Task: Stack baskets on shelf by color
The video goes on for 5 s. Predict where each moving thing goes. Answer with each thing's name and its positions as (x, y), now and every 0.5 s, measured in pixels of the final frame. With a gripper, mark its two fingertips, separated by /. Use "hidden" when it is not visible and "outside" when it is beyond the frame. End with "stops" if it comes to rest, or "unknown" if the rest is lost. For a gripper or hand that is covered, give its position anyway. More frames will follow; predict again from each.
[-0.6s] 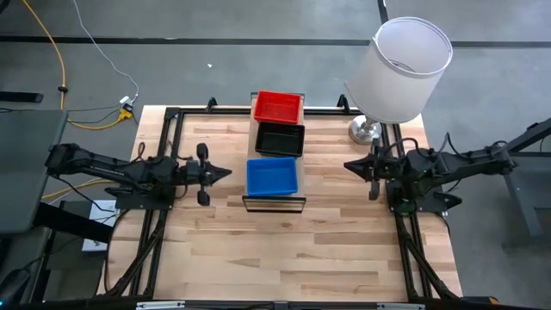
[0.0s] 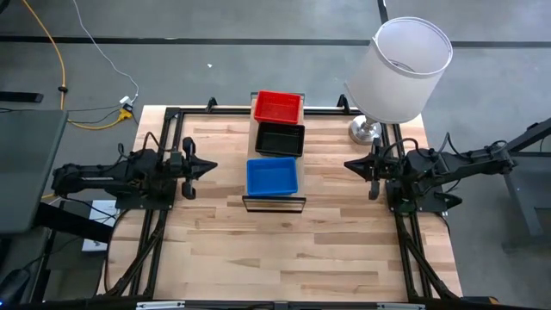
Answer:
robot's right gripper: (344, 164)/(344, 164) (344, 164)/(344, 164) (346, 164)/(346, 164) (347, 170)/(347, 170) (349, 173)/(349, 173) (346, 178)/(346, 178) stops

